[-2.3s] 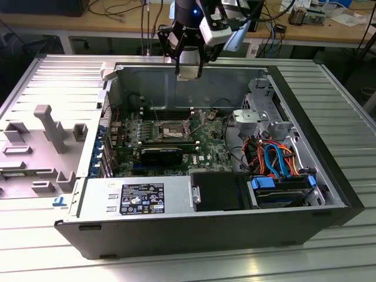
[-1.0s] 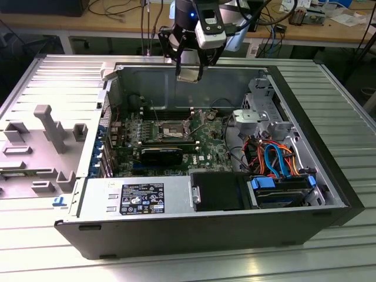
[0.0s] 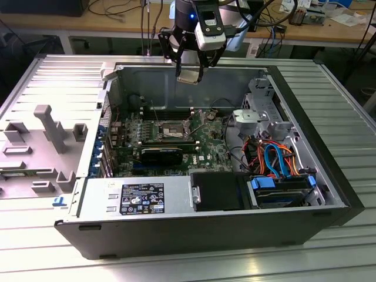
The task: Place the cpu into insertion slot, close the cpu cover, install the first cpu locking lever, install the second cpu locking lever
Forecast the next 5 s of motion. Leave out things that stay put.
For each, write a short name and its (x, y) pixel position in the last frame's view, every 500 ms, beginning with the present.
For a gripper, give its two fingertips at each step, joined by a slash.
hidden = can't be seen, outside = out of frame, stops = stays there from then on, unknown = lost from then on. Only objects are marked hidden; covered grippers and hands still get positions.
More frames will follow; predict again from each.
silver CPU chip: (189, 76) (189, 76) (189, 77) (189, 78) (189, 79) (189, 80) (189, 81) (188, 82) (188, 83) stops
gripper: (198, 79)/(180, 76) (198, 79)/(180, 76) (199, 79)/(180, 76) (199, 81)/(180, 77) (199, 82)/(181, 77) (199, 83)/(181, 78) (199, 84)/(182, 78) (199, 86)/(183, 79) (199, 87)/(183, 79) (197, 88)/(182, 81) (197, 91)/(183, 83)

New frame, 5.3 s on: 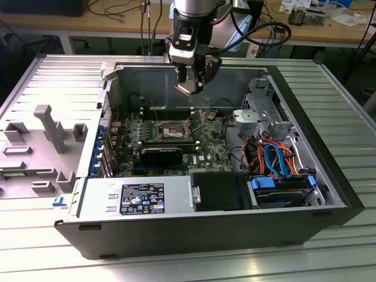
silver CPU chip: (187, 87) (187, 89) (186, 91) (186, 92) (185, 94) stops
gripper: (196, 92)/(183, 84) (195, 94)/(182, 85) (194, 96)/(182, 87) (194, 99)/(183, 89) (193, 101)/(183, 90) stops

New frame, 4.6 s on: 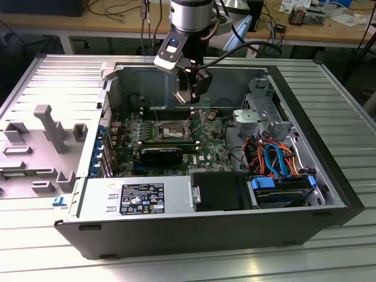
gripper: (193, 103)/(184, 92) (193, 103)/(184, 93) (192, 104)/(185, 93) (192, 105)/(186, 94) (191, 106)/(186, 94) (191, 106)/(186, 94) (191, 106)/(186, 94) (191, 106)/(186, 94) (191, 107)/(187, 95) (189, 109)/(186, 97) (186, 109)/(183, 97)

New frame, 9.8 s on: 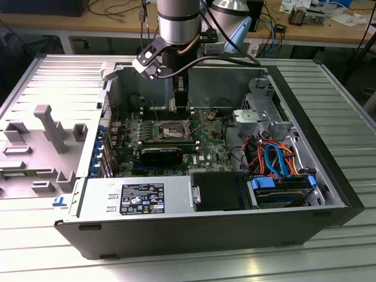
silver CPU chip: (179, 105) (179, 106) (178, 107) (177, 111) (175, 114) (175, 115) (175, 116) (175, 118) stops
gripper: (181, 112)/(181, 100) (181, 113)/(180, 101) (180, 115)/(180, 103) (178, 118)/(178, 106) (178, 121)/(177, 109) (178, 124)/(177, 112) (177, 126)/(176, 114) stops

